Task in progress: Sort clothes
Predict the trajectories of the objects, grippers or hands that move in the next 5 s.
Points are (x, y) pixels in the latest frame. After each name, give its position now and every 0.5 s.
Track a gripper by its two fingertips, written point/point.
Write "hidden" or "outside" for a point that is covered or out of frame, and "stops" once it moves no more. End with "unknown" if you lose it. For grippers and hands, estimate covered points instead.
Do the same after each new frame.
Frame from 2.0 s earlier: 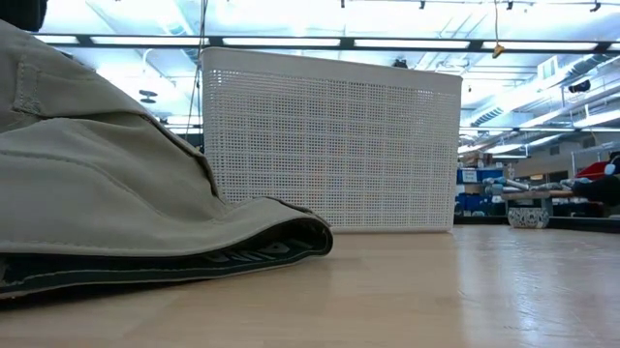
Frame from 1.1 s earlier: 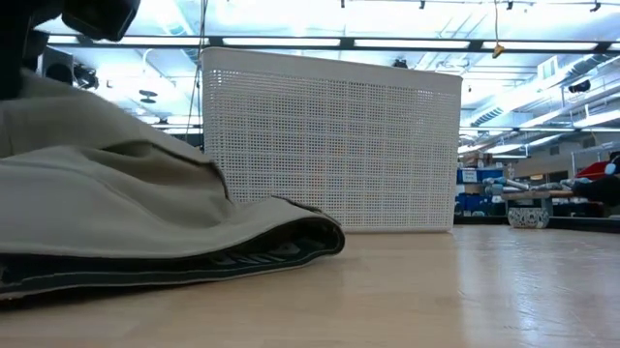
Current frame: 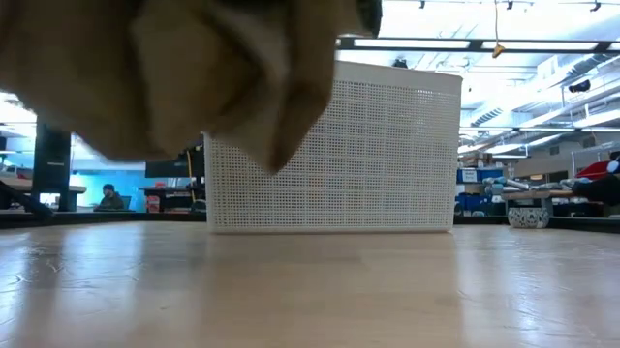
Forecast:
khaki shorts: (174, 53) (282, 23) (320, 27) (301, 64) (305, 94) (308, 122) (310, 133) stops
left gripper: outside outside outside outside outside (313, 108)/(325, 106) (294, 102)/(322, 101) (290, 85)/(301, 82) outside outside outside
right gripper: outside outside (522, 90)/(519, 84) (462, 117)/(457, 109) (448, 120)/(443, 114) (435, 123)/(430, 117) (427, 120)/(422, 114) (426, 114)/(421, 108) (444, 90)/(440, 84) (461, 66)/(458, 61) (473, 49)/(470, 44)

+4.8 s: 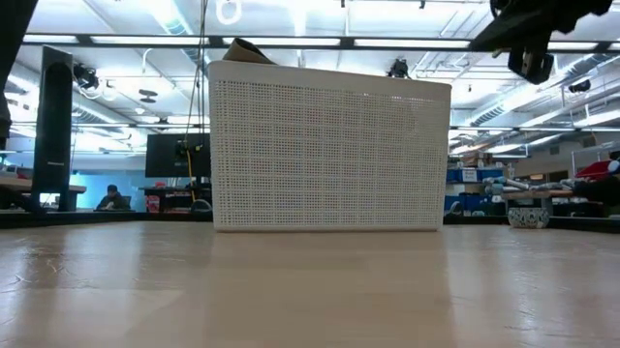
left gripper: outside outside outside (271, 61)/(277, 46) (257, 38)/(262, 28) (242, 15)/(246, 9) (198, 32)/(200, 26) (153, 50)/(155, 44) (134, 64)/(135, 58) (134, 66)/(135, 60) (125, 65)/(126, 58)
right gripper: (472, 51)/(469, 46) (476, 45)/(473, 40) (480, 38)/(477, 34) (483, 32)/(480, 27) (474, 49)/(471, 44) (464, 67)/(461, 61) (462, 66)/(459, 60) stops

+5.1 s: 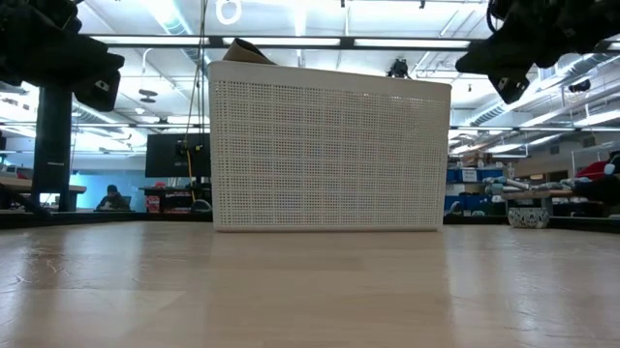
left gripper: (123, 65)/(124, 58) (126, 70)/(127, 63) (134, 89)/(135, 83) (143, 90)/(144, 84) (149, 82)/(150, 76) (152, 76)/(153, 71) stops
right gripper: (459, 70)/(455, 63) (477, 62)/(473, 56) (483, 67)/(480, 61) (489, 71)/(487, 64) (499, 75)/(496, 69) (507, 81)/(504, 74) (503, 106)/(500, 100) (500, 113)/(497, 107) (499, 107)/(496, 102) stops

